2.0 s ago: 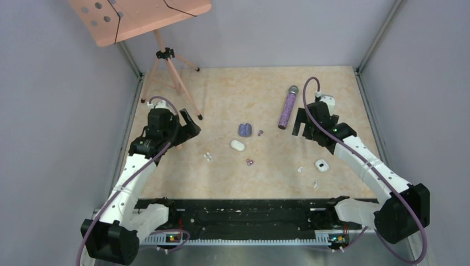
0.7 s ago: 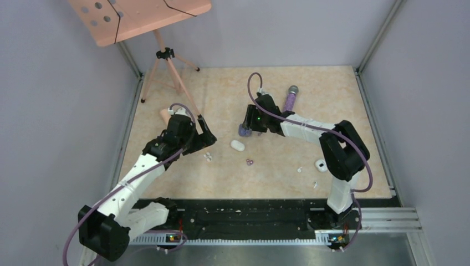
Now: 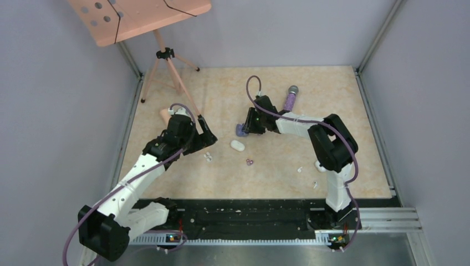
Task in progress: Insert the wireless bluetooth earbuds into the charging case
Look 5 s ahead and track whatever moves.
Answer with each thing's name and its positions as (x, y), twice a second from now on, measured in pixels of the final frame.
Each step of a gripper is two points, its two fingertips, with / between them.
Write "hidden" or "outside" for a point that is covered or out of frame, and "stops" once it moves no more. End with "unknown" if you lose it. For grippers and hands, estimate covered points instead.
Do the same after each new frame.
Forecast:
purple charging case: (242, 130) (242, 134) (240, 128) (236, 127) (234, 127) (234, 126) (231, 131) (227, 136) stops
robot's left gripper: (198, 146)/(215, 139) (201, 146)/(219, 139) (219, 142)/(231, 134) (227, 135)/(234, 129) (230, 130)/(234, 124) (231, 128)/(233, 125) (229, 129)/(231, 127) (224, 137)/(226, 135) stops
robot's right gripper: (243, 130)/(248, 131) (244, 133)/(248, 135) (245, 130)/(248, 131) (238, 128)/(240, 129) (236, 127)/(238, 129) (236, 127)/(238, 128) (239, 124)/(244, 129) (262, 127)/(269, 128) (259, 132)/(267, 133) (259, 132)/(263, 133) (261, 133)/(261, 133)

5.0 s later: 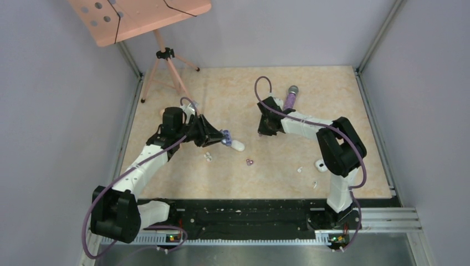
purple charging case: (225, 137) (227, 140) (231, 140) (233, 138) (235, 135) (235, 134) (235, 134) (234, 134) (227, 134) (217, 134) (209, 133)
purple earbud: (261, 133) (267, 137) (267, 133) (258, 134) (248, 134) (242, 131) (238, 127) (236, 130) (229, 131) (218, 131) (210, 130)
robot's left gripper: (222, 139)/(225, 136) (224, 141)/(226, 140) (228, 141)/(231, 141) (230, 141)/(233, 141) (231, 136)/(234, 136) (231, 136)/(235, 135) (231, 135)/(234, 135) (231, 135)/(234, 135) (230, 137)/(233, 137) (217, 137)/(221, 136) (206, 135)/(210, 133)
robot's right gripper: (261, 133)/(261, 133) (267, 137)/(267, 137) (269, 134)/(269, 134) (263, 139)/(264, 139) (251, 135)/(251, 135) (244, 135)/(244, 135) (238, 128)/(238, 128) (236, 130)/(237, 130) (245, 124)/(251, 124) (255, 164)/(263, 164) (247, 165)/(255, 164)

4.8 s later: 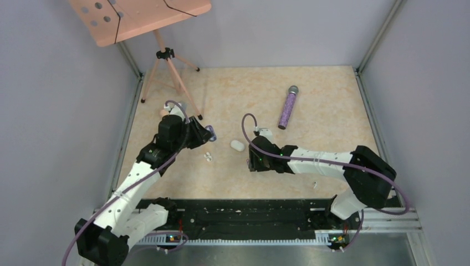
purple charging case: (210, 133) (209, 133) (212, 136) (213, 136) (214, 137) (214, 137) (214, 137) (217, 141) (222, 146) stops
purple earbud: (211, 130) (209, 130) (212, 133) (214, 133) (214, 134) (215, 134) (215, 134) (218, 138) (223, 143) stops
robot's left gripper: (207, 135)/(212, 134) (206, 136)/(210, 134) (209, 138)/(214, 136) (210, 138)/(215, 137) (211, 139)/(215, 137) (211, 139)/(216, 137) (212, 139)/(216, 138) (214, 142)/(218, 141) (220, 149)/(224, 147) stops
robot's right gripper: (250, 166)/(258, 165) (254, 162)/(262, 161) (266, 157)/(274, 157) (261, 162)/(268, 161) (257, 160)/(263, 159) (252, 159)/(258, 158) (249, 158)/(253, 158) (251, 156)/(253, 156) (260, 156)/(261, 156) (263, 166)/(270, 161) (266, 160)/(274, 160)

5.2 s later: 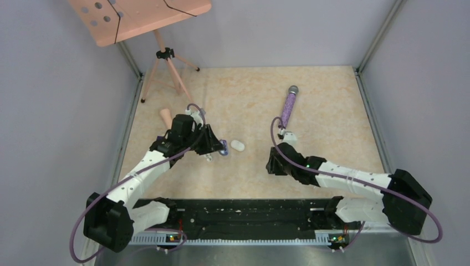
purple charging case: (222, 147) (223, 147) (223, 147) (223, 147) (223, 147) (224, 147) (224, 147) (225, 148) (230, 149) (234, 151) (236, 147)
purple earbud: (223, 144) (223, 144) (224, 144) (224, 144) (224, 144) (224, 144) (225, 144) (226, 145) (231, 146) (235, 148) (237, 144)
purple earbud: hidden hidden hidden hidden hidden hidden hidden (273, 168) (268, 161) (263, 153) (259, 146)
robot's left gripper: (220, 149)/(224, 147) (220, 149)/(224, 148) (220, 149)/(224, 148) (220, 149)/(225, 147) (220, 149)/(225, 147) (220, 149)/(225, 147) (220, 148)/(225, 147) (221, 149)/(225, 147) (221, 148)/(225, 147) (227, 152)/(231, 151) (238, 154)/(241, 153)
robot's right gripper: (267, 166)/(274, 166) (262, 166)/(267, 165) (265, 168)/(271, 167) (267, 166)/(273, 165) (271, 168)/(275, 168) (273, 169)/(275, 169) (272, 163)/(276, 162) (275, 168)/(278, 167) (276, 169)/(278, 169) (270, 152)/(272, 151) (260, 150)/(261, 149)

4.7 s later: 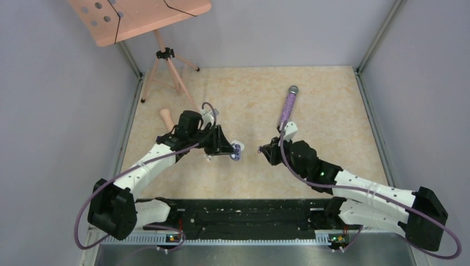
purple charging case: (236, 151) (236, 143) (234, 141) (231, 143) (231, 145) stops
purple earbud: (237, 148) (238, 140) (235, 138) (232, 140) (232, 142) stops
purple earbud: (260, 150) (259, 142) hidden hidden hidden (279, 171) hidden hidden hidden (272, 168) (272, 168)
robot's left gripper: (232, 153)/(236, 152) (239, 150)/(242, 149) (230, 140)/(233, 138) (228, 145)/(232, 143) (227, 146)/(231, 144) stops
robot's right gripper: (261, 147)/(263, 146) (260, 144)/(262, 143) (274, 150)/(275, 150) (279, 170)/(285, 174) (280, 165)/(284, 167) (276, 168)/(281, 170) (270, 168)/(276, 170) (273, 171)/(285, 174) (262, 171)/(273, 173) (277, 164)/(283, 164) (278, 167)/(284, 168)

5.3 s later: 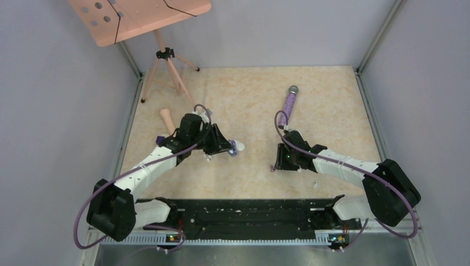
robot's right gripper: (276, 167)/(282, 167) (270, 168)/(276, 168) (271, 163)/(278, 164) (275, 169)/(282, 170) (273, 171)/(279, 172) (269, 171)/(275, 171) (267, 168)/(272, 169) (265, 164)/(272, 165) (262, 169)/(267, 170) (264, 163)/(269, 164) (282, 159)/(287, 161)

